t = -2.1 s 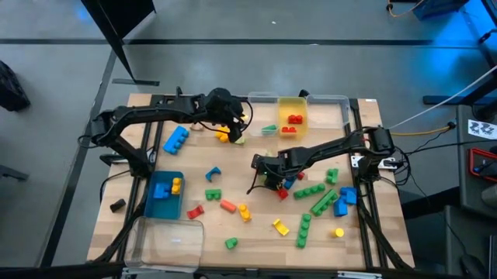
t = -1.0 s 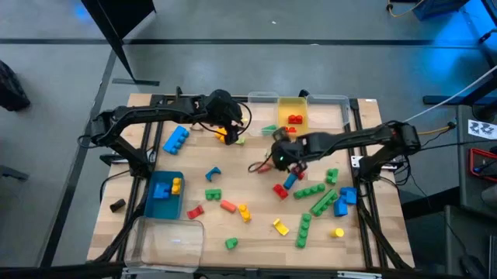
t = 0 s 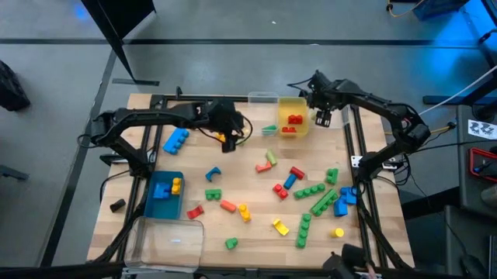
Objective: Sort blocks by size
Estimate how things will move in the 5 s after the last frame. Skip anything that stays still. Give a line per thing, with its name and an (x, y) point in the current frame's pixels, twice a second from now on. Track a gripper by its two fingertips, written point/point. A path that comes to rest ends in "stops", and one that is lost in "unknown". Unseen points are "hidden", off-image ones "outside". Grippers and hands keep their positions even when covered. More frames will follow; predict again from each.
light green small block: (239, 139) (239, 139) (239, 139) hidden hidden hidden hidden (269, 88) stops
robot's left gripper: (244, 127)/(244, 137) (245, 135)/(245, 144) (244, 135)/(244, 144) (244, 140)/(244, 147) (244, 142)/(245, 147) (266, 142)/(268, 146) (277, 109)/(279, 113) (273, 90)/(274, 95) stops
robot's right gripper: (322, 114)/(325, 104) (319, 117)/(322, 105) (311, 123)/(312, 111) (307, 127)/(306, 114) (302, 121)/(303, 108) (293, 129)/(294, 118) (281, 128)/(281, 118) (262, 112)/(262, 101) (253, 111)/(252, 97) (251, 105)/(252, 95) (252, 104)/(252, 97)

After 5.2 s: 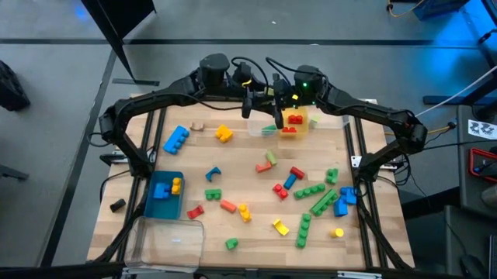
light green small block: (269, 91) (270, 89) (293, 90) (314, 92) (313, 105) (312, 113) hidden hidden hidden (312, 116) hidden
orange-red arch block: (263, 167) (263, 167) (263, 167) (263, 167) (263, 167) (263, 167) (263, 167) (263, 167) (263, 167) hidden (286, 139)
robot's left gripper: (272, 89)/(273, 97) (262, 86)/(263, 96) (252, 100)/(254, 110) (252, 113)/(253, 123) (260, 138)/(258, 149) (263, 149)/(263, 160) (263, 162)/(262, 172) (264, 165)/(263, 175) (263, 164)/(263, 169) (275, 157)/(275, 162) (287, 139)/(287, 145)
robot's right gripper: (252, 106)/(252, 100) (264, 100)/(265, 94) (300, 107)/(302, 102) (329, 102)/(333, 96) (328, 105)/(333, 100) (307, 121)/(310, 116) (296, 136)/(297, 130) (294, 142)/(295, 136) (306, 133)/(306, 126) (307, 134)/(307, 126) (304, 134)/(303, 126)

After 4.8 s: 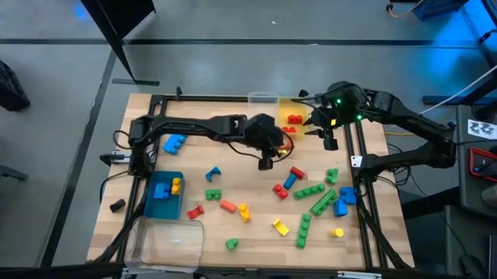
light green cylinder: hidden hidden hidden (273, 162) (265, 173) (256, 185) (248, 195) (244, 201) stops
robot's left gripper: (284, 145)/(284, 151) (287, 137)/(287, 144) (286, 136)/(286, 142) (284, 137)/(284, 143) (287, 136)/(287, 143) (289, 135)/(289, 142) (289, 135)/(289, 143) (274, 142)/(273, 154) (255, 160)/(253, 171) (250, 178)/(246, 189) (236, 192)/(232, 202)
robot's right gripper: (305, 134)/(304, 126) (303, 134)/(301, 125) (297, 141)/(294, 126) (299, 142)/(296, 128) (296, 142)/(292, 128) (295, 140)/(292, 129) (295, 139)/(293, 132) (306, 124)/(306, 117) (322, 108)/(324, 101) (327, 110)/(329, 103) (325, 108)/(328, 102)

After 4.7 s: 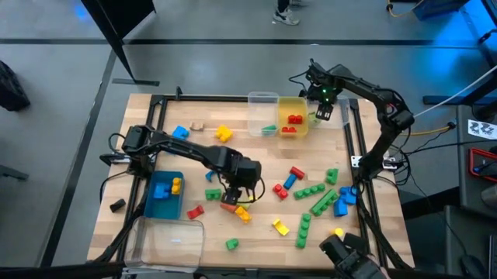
orange cylinder: (228, 206) (228, 206) (228, 206) (228, 206) (234, 198) hidden (264, 108) (267, 110) (267, 113) (265, 106) (265, 103)
robot's left gripper: (244, 183)/(240, 194) (233, 197)/(228, 207) (230, 200)/(225, 209) (229, 202)/(227, 207) (233, 194)/(230, 199) (255, 151)/(253, 157) (264, 106)/(266, 112) (262, 104)/(266, 113) (260, 109)/(262, 119) (256, 119)/(257, 129) (256, 120)/(257, 129)
robot's right gripper: (326, 110)/(328, 104) (326, 108)/(329, 101) (327, 108)/(329, 102) (329, 105)/(332, 98) (314, 110)/(317, 104) (305, 125)/(306, 119) (300, 146)/(300, 140) (304, 161)/(304, 154) (307, 164)/(310, 157) (303, 172)/(306, 166) (301, 175)/(304, 169)

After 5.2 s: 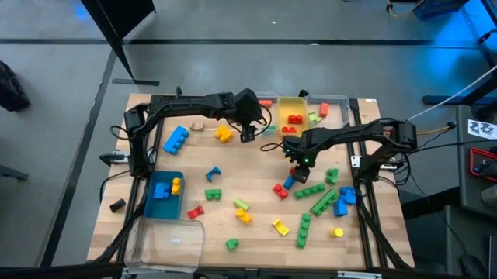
light green cylinder: (241, 205) (241, 205) (241, 205) (241, 205) (241, 205) (241, 205) (241, 205) (241, 205) (245, 201) (255, 179) (262, 157)
red cylinder: (297, 173) (297, 171) hidden hidden hidden (260, 116) (260, 109) stops
robot's left gripper: (256, 120)/(257, 129) (256, 120)/(257, 129) (244, 127)/(244, 137) (235, 156)/(234, 166) (238, 179)/(236, 189) (244, 190)/(240, 200) (244, 197)/(239, 207) (243, 199)/(239, 208) (245, 199)/(242, 205) (259, 179)/(257, 185) (268, 132)/(268, 137)
robot's right gripper: (300, 176)/(303, 170) (299, 176)/(302, 170) (296, 167)/(298, 161) (270, 138)/(271, 131) (266, 123)/(267, 117) (269, 121)/(272, 110) (274, 108)/(277, 96) (281, 109)/(284, 97) (289, 128)/(291, 115) (305, 151)/(306, 136) (314, 181)/(313, 167)

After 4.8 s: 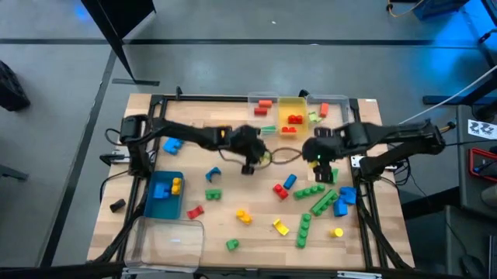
light green cylinder: (262, 157) hidden hidden hidden hidden hidden (262, 124) stops
blue cylinder: (290, 181) (290, 181) (290, 181) (290, 181) (289, 181) (282, 172) (285, 177) (291, 188) (288, 185) hidden hidden
long green brick: (309, 191) (309, 191) (309, 191) (309, 191) (309, 190) (301, 187) (289, 179) (280, 177) stops
robot's left gripper: (268, 151)/(267, 157) (265, 112)/(266, 118) (265, 106)/(267, 113) (268, 109)/(270, 117) (270, 112)/(272, 121) (277, 130)/(278, 139) (275, 161)/(274, 171) (273, 168)/(273, 179) (271, 169)/(270, 179) (271, 171)/(270, 177) (265, 170)/(264, 176)
robot's right gripper: (311, 167)/(311, 153) (313, 191)/(311, 179) (311, 198)/(311, 186) (317, 194)/(316, 183) (317, 191)/(317, 182) (311, 191)/(311, 185) (300, 182)/(300, 175) (289, 183)/(289, 175) (285, 180)/(285, 172) (284, 180)/(285, 172) (285, 185)/(285, 174)

